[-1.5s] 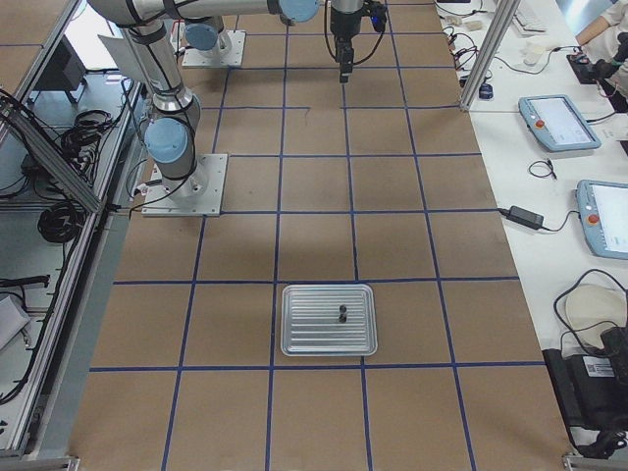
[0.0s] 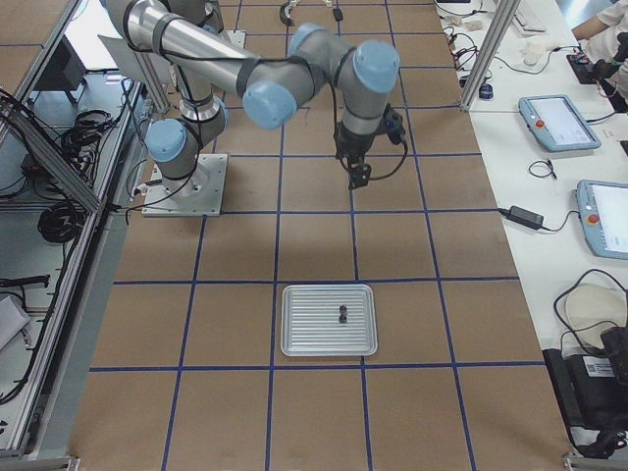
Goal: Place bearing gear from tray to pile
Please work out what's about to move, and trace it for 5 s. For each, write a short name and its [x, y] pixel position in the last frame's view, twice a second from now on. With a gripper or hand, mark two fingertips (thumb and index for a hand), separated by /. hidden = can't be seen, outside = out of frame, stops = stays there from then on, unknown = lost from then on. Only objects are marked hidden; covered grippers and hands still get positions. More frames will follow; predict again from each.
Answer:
robot's right gripper: [341, 157]/[353, 185] [332, 246]/[349, 275] [336, 286]/[356, 311] [336, 293]/[354, 316] [337, 296]/[351, 315] [336, 300]/[349, 316] [339, 305]/[345, 313] [346, 305]/[351, 312] [383, 244]/[387, 250] [385, 139]/[386, 144] [345, 82]/[345, 87]

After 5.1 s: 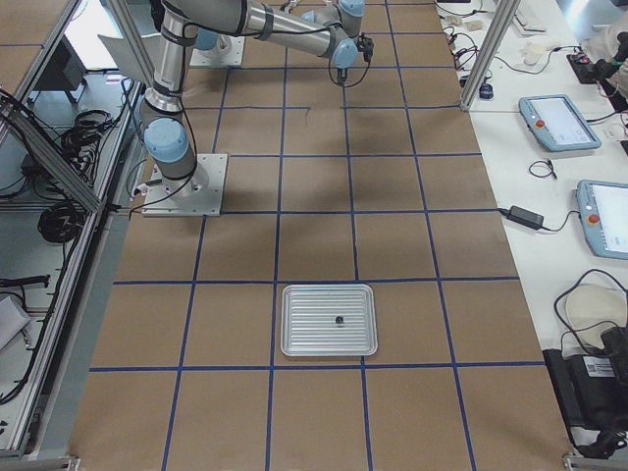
small black bearing gear: [339, 320] [339, 320] [339, 320] [339, 320] [339, 320] [339, 320] [339, 320] [339, 320] [339, 320] [349, 281] [361, 230]
white chair: hidden hidden hidden hidden hidden [139, 29] [126, 29] [121, 39] [115, 49] stops
robot's left gripper: outside outside outside/[333, 3] [344, 26]/[342, 38] [343, 62]/[339, 75] [338, 75]/[332, 88] [335, 80]/[329, 92] [333, 85]/[328, 95] [332, 89]/[330, 92] [342, 76]/[340, 80] [356, 31]/[355, 35]
robot's right gripper: [339, 80]/[340, 84] [332, 88]/[333, 96] [359, 107]/[362, 124] [362, 170]/[368, 193] [345, 258]/[352, 287] [339, 297]/[346, 326] [334, 306]/[340, 328] [334, 308]/[340, 329] [335, 313]/[338, 327] [337, 317]/[339, 324] [363, 263]/[365, 270]

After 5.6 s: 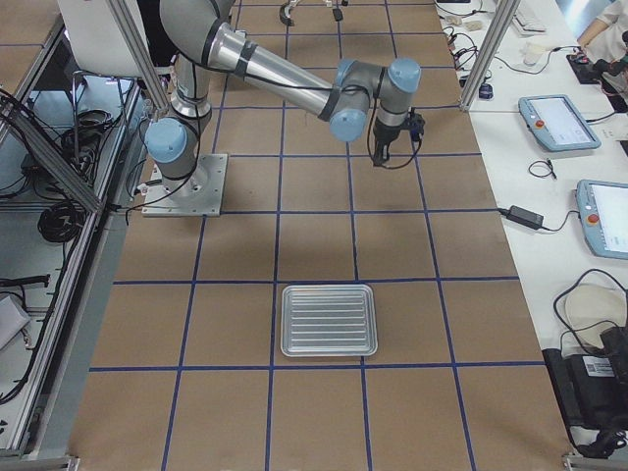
small black bearing gear: [377, 164] [362, 142] [347, 121] [332, 100] stops
white chair: [108, 47] [107, 52] [107, 56] [106, 61] [103, 89] [102, 112] [100, 137] [98, 164] [96, 185] stops
hand on the left: outside outside outside [89, 4]/[84, 13] [87, 39]/[83, 50] [88, 67]/[84, 77] [84, 102]/[79, 112] [78, 142]/[73, 151] [75, 173]/[70, 183] [78, 183]/[73, 193] [78, 183]/[73, 193]
robot's left gripper: outside [318, 3]/[319, 5] [316, 6]/[317, 9] [316, 6]/[317, 10] outside/[325, 6] [351, 7]/[350, 18] [352, 42]/[350, 56] [345, 73]/[341, 87] [335, 86]/[331, 100] [334, 90]/[330, 102] [333, 95]/[331, 101]
robot's right gripper: [369, 123]/[369, 128] [341, 87]/[340, 91] [331, 91]/[329, 95] [350, 83]/[344, 99] [361, 89]/[359, 110] [343, 57]/[345, 78] [336, 59]/[338, 79] [342, 63]/[345, 82] stops

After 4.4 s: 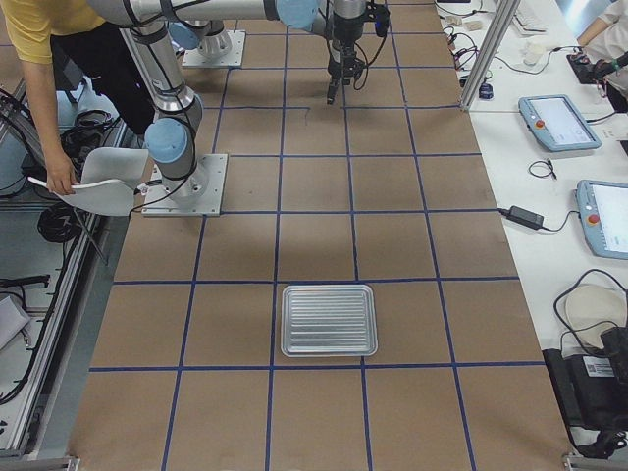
hand on the left: [77, 183]/[73, 193] [78, 183]/[73, 193] [82, 175]/[76, 185] [92, 155]/[87, 164] [97, 143]/[93, 152] outside outside outside outside outside outside
robot's left gripper: [334, 90]/[330, 102] [333, 95]/[331, 101] [336, 92]/[335, 96] [355, 58]/[354, 62] [345, 16]/[345, 19] [323, 3]/[323, 5] [316, 7]/[316, 9] [313, 8]/[313, 10] [314, 8]/[314, 11] [315, 7]/[315, 12] outside/[327, 0]

